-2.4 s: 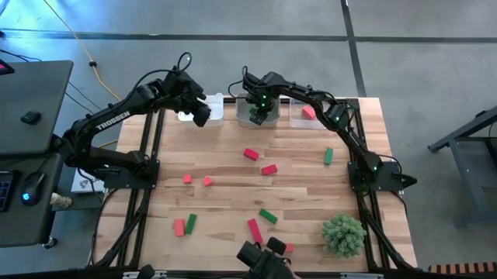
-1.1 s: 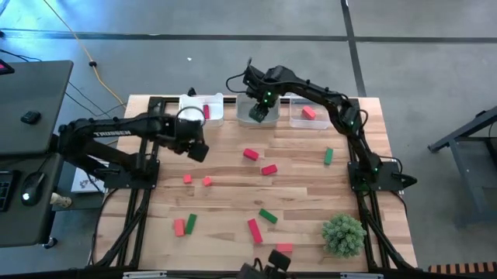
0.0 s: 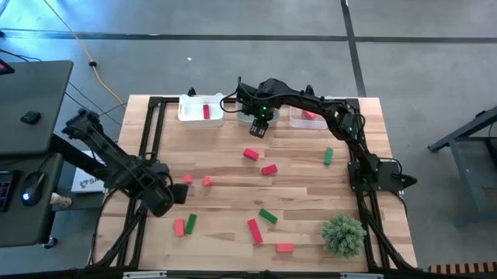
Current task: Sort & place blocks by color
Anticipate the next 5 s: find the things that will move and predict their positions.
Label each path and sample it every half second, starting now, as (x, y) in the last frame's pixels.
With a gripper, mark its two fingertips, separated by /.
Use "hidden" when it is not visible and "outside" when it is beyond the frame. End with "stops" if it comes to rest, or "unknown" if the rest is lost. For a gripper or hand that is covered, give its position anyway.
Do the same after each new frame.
salmon red block: (179, 227) (179, 227) hidden hidden hidden hidden hidden hidden (191, 208) (195, 199) (196, 187)
robot's left gripper: (164, 196)/(175, 197) (165, 211)/(176, 212) (171, 224)/(182, 225) (172, 230)/(183, 230) (173, 229)/(184, 229) (173, 229)/(184, 230) (175, 229)/(181, 230) (177, 228)/(183, 229) (185, 216)/(191, 218) (192, 199)/(196, 202) (193, 184)/(196, 189)
robot's right gripper: (261, 127)/(263, 120) (260, 126)/(263, 120) (260, 127)/(263, 120) (260, 127)/(263, 120) (260, 127)/(263, 120) (261, 127)/(263, 120) (261, 126)/(263, 120) (260, 129)/(262, 123) (253, 150)/(255, 144) (247, 169)/(247, 162) (239, 177)/(238, 171)

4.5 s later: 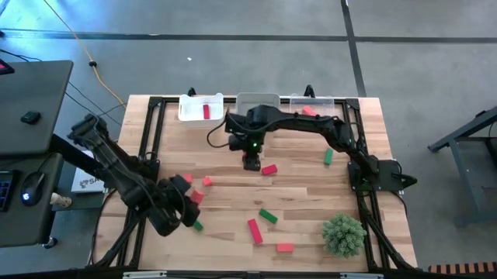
salmon red block: (195, 199) (196, 187) (198, 171) (202, 159) (206, 147) (208, 143) (208, 144) (210, 142) (212, 139) (213, 136) (221, 131)
robot's left gripper: (192, 199)/(196, 202) (193, 184)/(196, 189) (196, 170)/(198, 175) (198, 157)/(201, 162) (204, 145)/(206, 150) (207, 140)/(209, 146) (207, 141)/(209, 147) (207, 139)/(209, 145) (211, 136)/(213, 142) (211, 133)/(213, 139) (211, 129)/(214, 138)
robot's right gripper: (247, 169)/(247, 162) (239, 177)/(238, 171) (234, 170)/(231, 161) (228, 155)/(223, 145) (226, 151)/(221, 140) (219, 146)/(214, 135) (217, 141)/(213, 129) (219, 143)/(215, 132) (217, 142)/(213, 131) (216, 139)/(214, 133) (220, 136)/(218, 130)

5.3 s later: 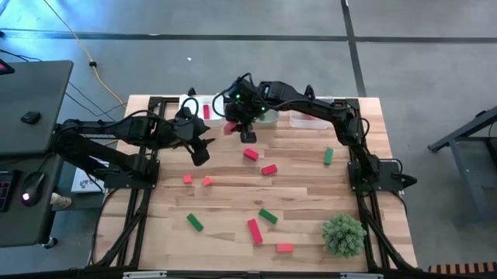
salmon red block: (231, 126) (243, 119) hidden (295, 90) (301, 98) (305, 108) (303, 113) stops
robot's left gripper: (210, 128)/(214, 138) (209, 125)/(213, 135) (202, 110)/(208, 119) (197, 102)/(204, 110) stops
robot's right gripper: (232, 130)/(231, 124) (254, 117)/(254, 111) (275, 103)/(277, 99) (287, 91)/(291, 87) (301, 100)/(305, 96) (302, 109)/(306, 106) (299, 114)/(303, 111) (298, 116)/(303, 113) (296, 113)/(303, 109) (295, 112)/(303, 107) (299, 124)/(307, 118)

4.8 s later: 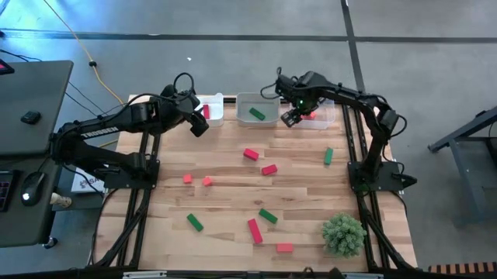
green block: (328, 156) (328, 156) (328, 156) (328, 156) (328, 156) (328, 156) (328, 156) (327, 156) (323, 155) (308, 140) (296, 123)
robot's left gripper: (196, 99)/(202, 107) (198, 102)/(204, 110) (198, 102)/(204, 111) (198, 102)/(204, 111) (198, 102)/(204, 111) (198, 102)/(204, 111) (198, 102)/(204, 111) (198, 102)/(204, 111) (201, 101)/(207, 109) (206, 107)/(213, 112) (223, 114)/(229, 116)
robot's right gripper: (298, 120)/(306, 114) (304, 128)/(312, 121) (317, 139)/(324, 131) (326, 142)/(337, 140) (329, 147)/(339, 148) (326, 152)/(336, 155) (325, 155)/(334, 158) (326, 157)/(332, 160) (321, 157)/(324, 157) (303, 144)/(306, 143) (293, 124)/(295, 122)

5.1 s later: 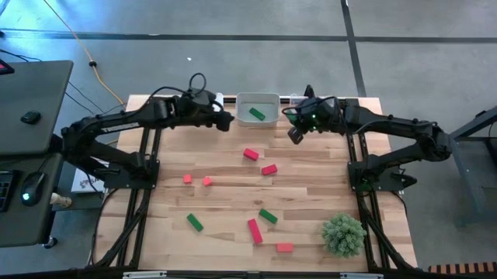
green block: (294, 119) (286, 115) (279, 124) (273, 138) (269, 139) (265, 139) (261, 137) (260, 136) (259, 134) (254, 122) (246, 110)
robot's left gripper: (227, 116)/(234, 118) (243, 125)/(249, 126) (249, 132)/(255, 133) (258, 136)/(263, 137) (254, 137)/(259, 138) (253, 133)/(259, 135) (256, 135)/(261, 136) (259, 134)/(260, 134) (259, 134)/(260, 134) (254, 122)/(255, 123) (244, 106)/(245, 106)
robot's right gripper: (291, 121)/(293, 118) (283, 115)/(285, 111) (278, 129)/(279, 125) (274, 141)/(275, 137) (269, 142)/(270, 138) (262, 139)/(263, 135) (260, 139)/(261, 135) (260, 138)/(261, 133) (262, 137)/(264, 130) (266, 130)/(270, 120) (267, 120)/(273, 113)

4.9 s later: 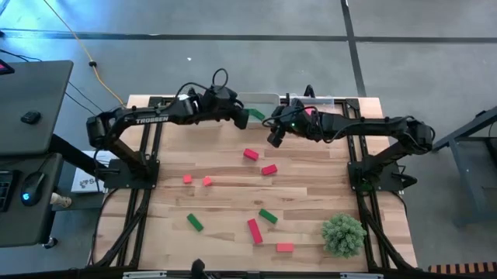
robot's left gripper: (245, 109)/(246, 110) (243, 100)/(244, 101) (244, 109)/(245, 110) (244, 112)/(244, 114) (243, 112)/(245, 115) (242, 106)/(245, 112) (246, 110)/(249, 119) (248, 142)/(248, 151) (249, 167)/(246, 177) (253, 182)/(247, 194) (260, 201)/(254, 211)
robot's right gripper: (267, 122)/(273, 114) (267, 115)/(273, 108) (267, 113)/(274, 107) (267, 113)/(274, 107) (267, 113)/(274, 108) (268, 114)/(275, 109) (271, 114)/(279, 108) (276, 118)/(285, 113) (276, 122)/(283, 118) (276, 126)/(284, 120) (277, 127)/(285, 122)

